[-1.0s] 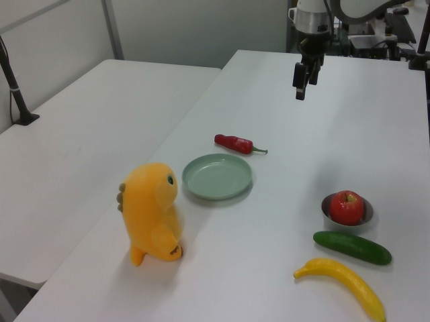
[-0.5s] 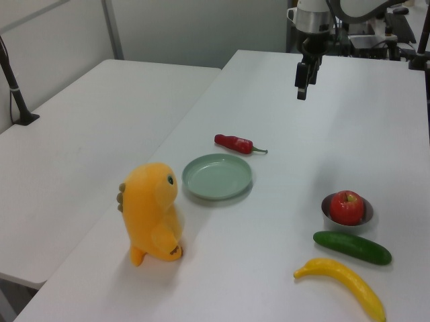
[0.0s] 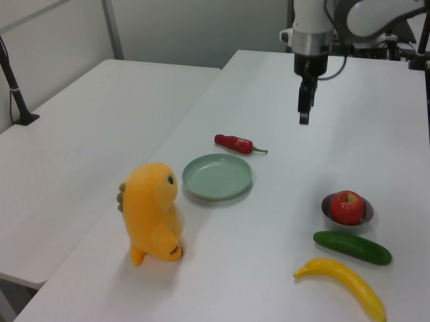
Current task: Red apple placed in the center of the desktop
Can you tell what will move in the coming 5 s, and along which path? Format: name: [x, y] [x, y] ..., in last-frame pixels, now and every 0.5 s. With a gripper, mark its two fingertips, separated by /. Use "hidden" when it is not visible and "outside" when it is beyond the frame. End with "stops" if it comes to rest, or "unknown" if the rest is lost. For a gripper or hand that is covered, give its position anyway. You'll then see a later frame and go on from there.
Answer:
red apple: [347, 208] [347, 208] [347, 208] [349, 210] [348, 210] [339, 197] [319, 162] [296, 127] [292, 131] stops
gripper: [309, 107]/[304, 124] [322, 148]/[326, 169] [339, 184]/[348, 207] [342, 196]/[352, 218] [341, 200]/[348, 217] [332, 186]/[341, 204] [316, 147]/[319, 163] [295, 116]/[290, 127] [294, 123]/[287, 134] [296, 118]/[286, 133] [295, 113]/[284, 128]

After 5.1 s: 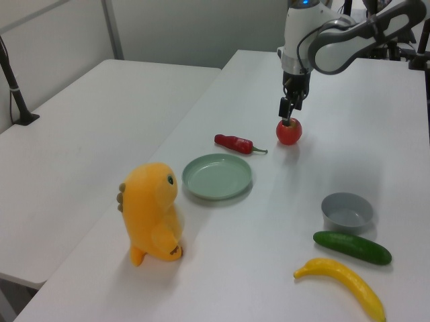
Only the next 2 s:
gripper: [297, 112]/[285, 127] [306, 99]/[295, 116] [308, 90]/[297, 104] [314, 84]/[301, 97] [317, 81]/[304, 95]

